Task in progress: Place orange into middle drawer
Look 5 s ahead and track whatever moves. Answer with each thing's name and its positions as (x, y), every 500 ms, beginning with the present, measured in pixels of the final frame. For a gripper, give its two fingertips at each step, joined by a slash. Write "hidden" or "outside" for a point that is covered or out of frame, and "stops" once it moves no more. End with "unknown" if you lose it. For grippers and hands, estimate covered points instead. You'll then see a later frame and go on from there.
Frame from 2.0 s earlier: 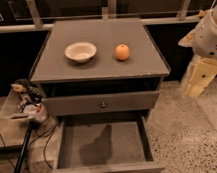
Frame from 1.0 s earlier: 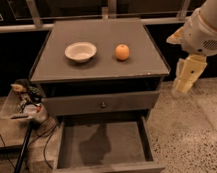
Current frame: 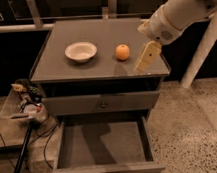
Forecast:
orange: (122, 52) (122, 52) (122, 52) (122, 52) (122, 52) (122, 52) (122, 52) (117, 55) (117, 55) (118, 53) (122, 49)
robot gripper: (137, 72)/(138, 63) (127, 67)/(129, 56) (122, 63)/(124, 52) (118, 62)/(120, 51) (115, 63)/(117, 51) (112, 64)/(116, 51) (112, 64)/(116, 51) (113, 61)/(115, 53) (113, 61)/(114, 53) (114, 59)/(115, 51) (119, 56)/(119, 48)

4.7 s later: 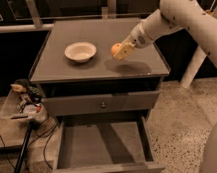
orange: (119, 51) (124, 48) (133, 54) (144, 64) (147, 77) (146, 93) (141, 102) (134, 110) (128, 117) (125, 121) (121, 125)
robot gripper: (115, 57)/(116, 50) (121, 55)/(121, 47) (129, 62)/(129, 52) (139, 73)/(139, 61) (142, 87)/(142, 74) (141, 102)/(142, 89) (135, 111)/(137, 98) (128, 118)/(130, 107) (123, 124)/(125, 113) (120, 128)/(122, 118) (116, 132)/(119, 122)

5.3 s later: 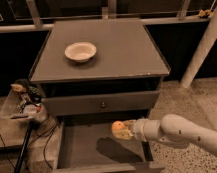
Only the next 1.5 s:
orange: (118, 128) (115, 134) (113, 139) (110, 139)
robot gripper: (114, 134)/(116, 124) (110, 140)/(112, 131) (108, 145)/(111, 136) (105, 145)/(107, 136)

